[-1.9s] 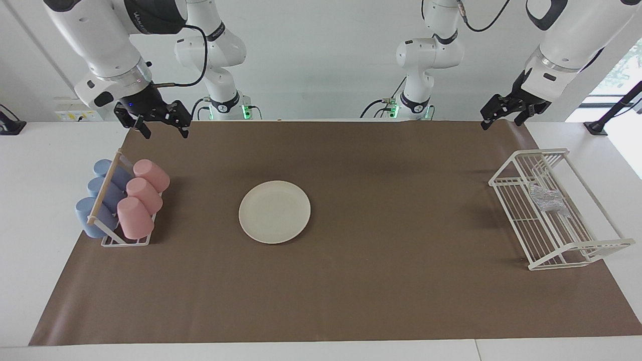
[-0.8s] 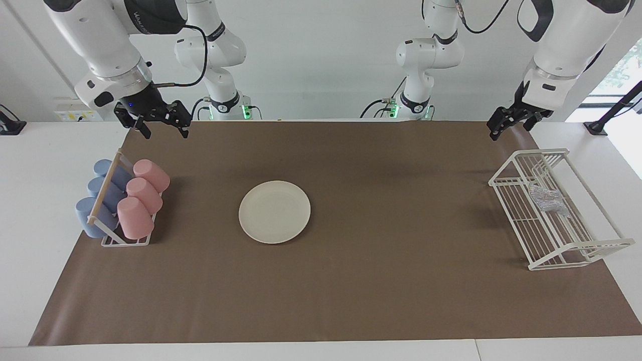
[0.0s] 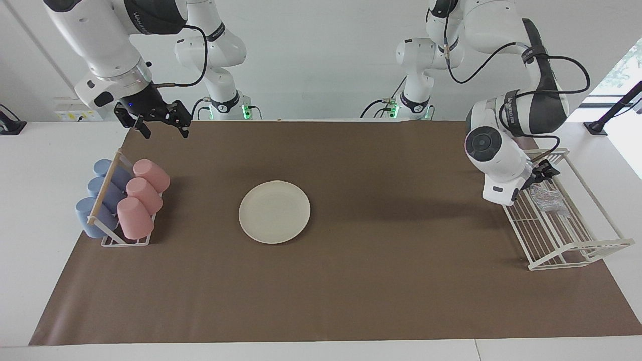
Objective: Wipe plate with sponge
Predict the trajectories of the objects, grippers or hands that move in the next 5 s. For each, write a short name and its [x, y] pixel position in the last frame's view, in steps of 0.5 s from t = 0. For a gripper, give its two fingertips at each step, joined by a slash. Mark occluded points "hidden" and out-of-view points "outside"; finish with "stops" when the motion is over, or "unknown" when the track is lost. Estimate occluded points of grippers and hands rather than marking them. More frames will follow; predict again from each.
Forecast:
silvery sponge: [547, 199] [548, 200] [553, 202] [561, 206] [519, 183] [471, 155] [417, 140] [376, 132] [367, 131] stops
robot's left gripper: [517, 196]/[550, 181] [520, 205]/[552, 190] [538, 201]/[542, 200] [548, 201]/[550, 200] [517, 174]/[518, 173] [474, 148]/[475, 148] [421, 128]/[421, 129] [384, 125]/[384, 126] [377, 125]/[377, 126] stops
robot's right gripper: [150, 136]/[185, 136] [147, 135]/[181, 137] [160, 129]/[186, 143] [192, 124]/[206, 146] [223, 121]/[227, 145] [227, 119]/[232, 143] [295, 120]/[294, 143] [350, 122]/[353, 144] [355, 121]/[358, 143] [362, 121]/[366, 141] [362, 129]/[364, 138]

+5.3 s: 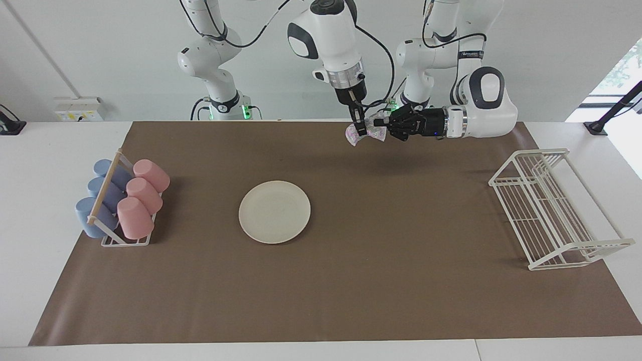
silvery sponge: [365, 132] [358, 134] [321, 163] [294, 187] [289, 197] [281, 205] [268, 210] [284, 204] [273, 211] [267, 214] [290, 207]
robot's left gripper: [376, 124]/[376, 125] [377, 119]/[376, 129] [382, 116]/[382, 137] [395, 131]/[401, 149] [422, 138]/[437, 152] [443, 142]/[465, 151] [445, 144]/[468, 152] stops
robot's right gripper: [363, 132]/[364, 135] [358, 135]/[359, 137] [316, 164]/[317, 166] [288, 194]/[289, 196] [286, 201]/[287, 203] [273, 210]/[274, 212] [259, 215]/[260, 217] [282, 208]/[283, 210] [276, 212]/[277, 214] [258, 219]/[259, 221] [288, 210]/[289, 212]

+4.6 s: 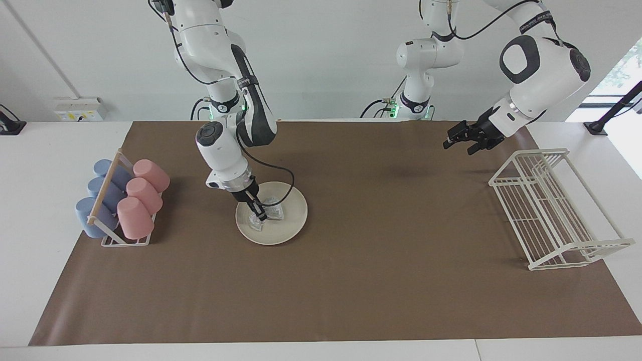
silvery sponge: [266, 215] [298, 205] [297, 207] [307, 184] [325, 150] [339, 132] [343, 129] [343, 129] [342, 130] [346, 136] [367, 147]
robot's left gripper: [446, 147]/[468, 152] [447, 148]/[470, 153] [448, 150]/[471, 155] [447, 150]/[469, 155] [424, 139]/[436, 151] [380, 121]/[384, 140] [365, 120]/[368, 139] [358, 123]/[360, 136] [355, 129]/[355, 130] [357, 131]/[358, 131] [379, 145]/[379, 145]
robot's right gripper: [262, 218]/[263, 220] [294, 209]/[295, 211] [293, 210]/[294, 212] [303, 189]/[304, 191] [320, 150]/[321, 152] [340, 132]/[340, 134] [339, 132]/[340, 135] [339, 133]/[339, 135] [338, 133]/[339, 135] [329, 124]/[336, 139] [259, 127]/[283, 143]

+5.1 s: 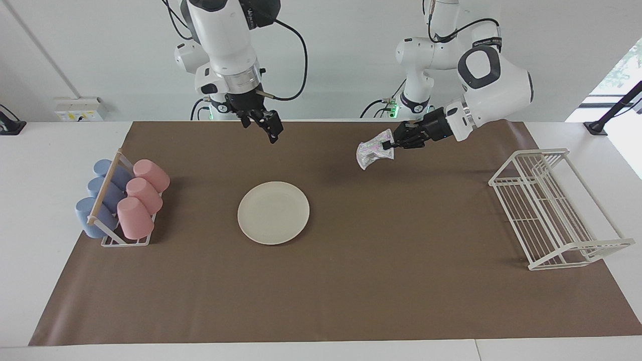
silvery sponge: [375, 149] [413, 162] [472, 165] [532, 167] [546, 178] [551, 188] [553, 193] stops
robot's left gripper: [387, 148]/[388, 148] [420, 157]/[421, 158] [473, 157]/[475, 157] [521, 160]/[523, 160] [539, 172]/[540, 171] [539, 190]/[540, 189] [544, 193]/[545, 192] [536, 197]/[544, 191] [524, 203]/[551, 184] [518, 196]/[547, 174] [510, 165]/[540, 149]
robot's right gripper: [246, 127]/[271, 141] [181, 142]/[212, 147] [164, 147]/[197, 147] [159, 150]/[193, 149] [133, 146]/[169, 144] [128, 142]/[165, 141] stops

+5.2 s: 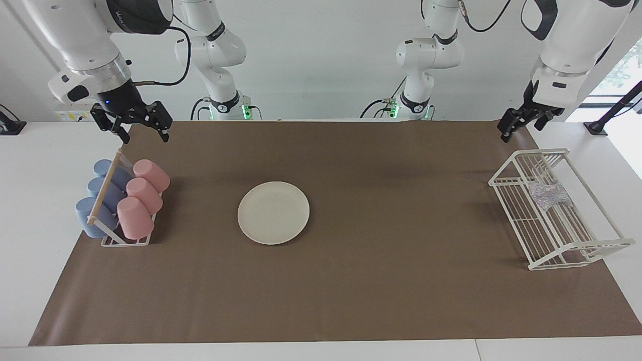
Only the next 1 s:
robot's left gripper: [507, 141]/[538, 129] [483, 128]/[512, 123] [483, 128]/[513, 124]

